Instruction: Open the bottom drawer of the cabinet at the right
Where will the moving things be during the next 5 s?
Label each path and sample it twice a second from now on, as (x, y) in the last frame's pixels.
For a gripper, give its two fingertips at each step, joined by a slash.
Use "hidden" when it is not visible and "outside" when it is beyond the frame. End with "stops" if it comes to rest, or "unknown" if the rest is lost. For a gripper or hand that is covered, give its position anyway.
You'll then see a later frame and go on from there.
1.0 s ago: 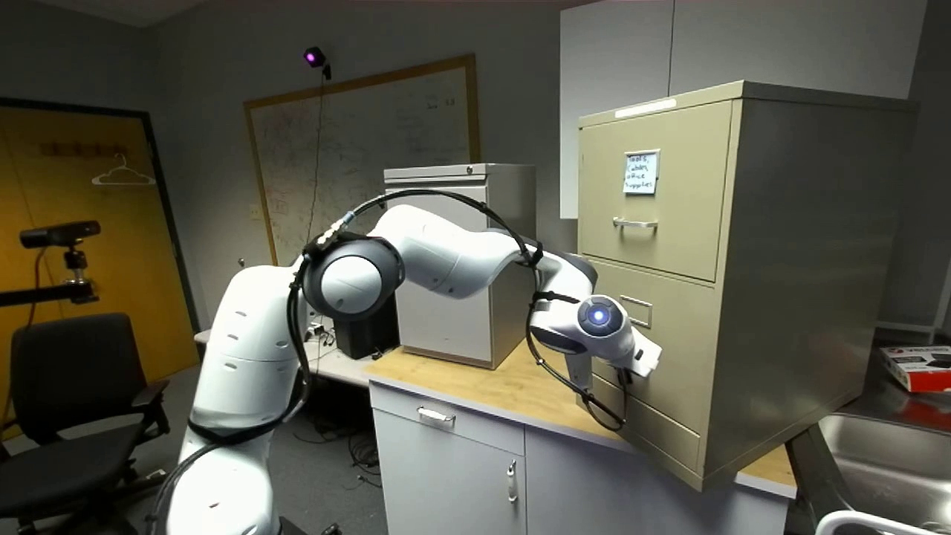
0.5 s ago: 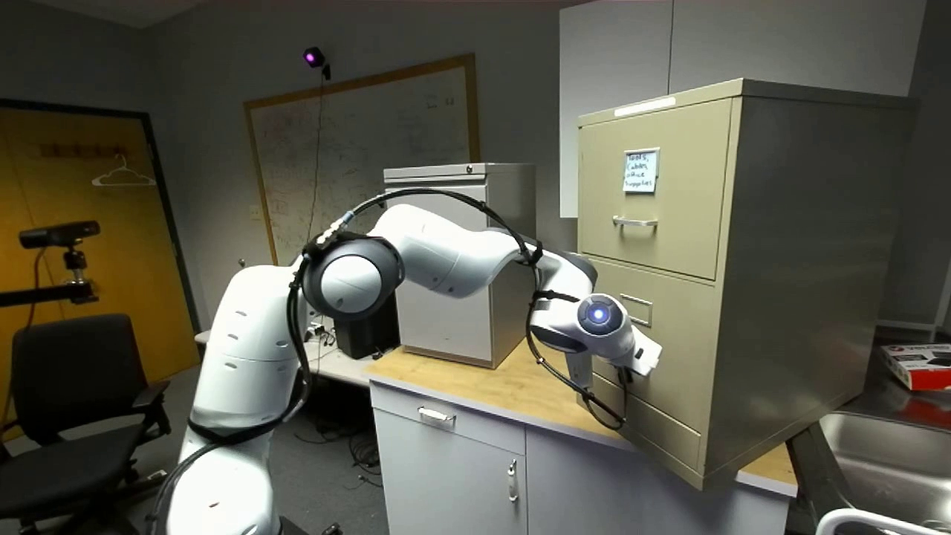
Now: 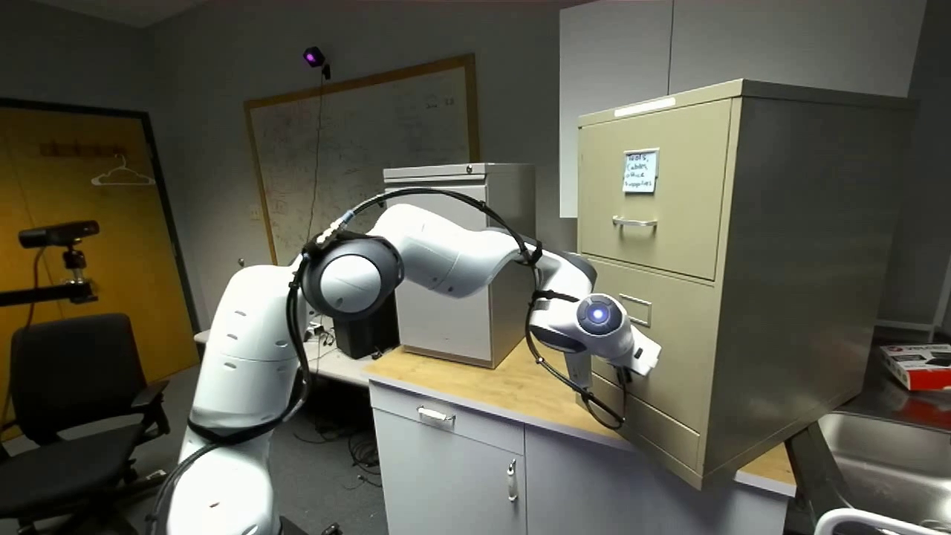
gripper: (623, 368)/(618, 355) (606, 372)/(597, 350) (589, 372)/(581, 350) (594, 379)/(583, 347) (625, 385)/(611, 347) (649, 377)/(633, 340) (650, 392)/(636, 356) (646, 403)/(634, 366) (638, 385)/(632, 368) (635, 377)/(633, 369) (629, 376)/(627, 368)

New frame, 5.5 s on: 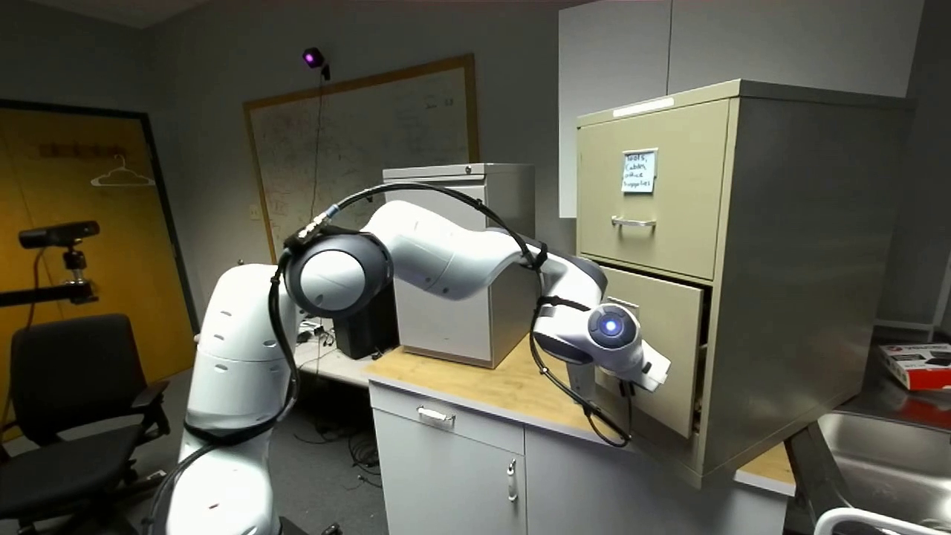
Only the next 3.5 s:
beige filing cabinet drawer: (637, 345) (637, 345) (636, 346) (629, 351) (611, 360) (593, 372) (584, 377) (582, 377)
gripper: (622, 377)/(620, 370) (613, 370)/(610, 364) (610, 368)/(608, 361) (601, 373)/(599, 365) (565, 385)/(562, 377) (520, 398)/(519, 390) (499, 404)/(498, 395) (499, 404)/(497, 395)

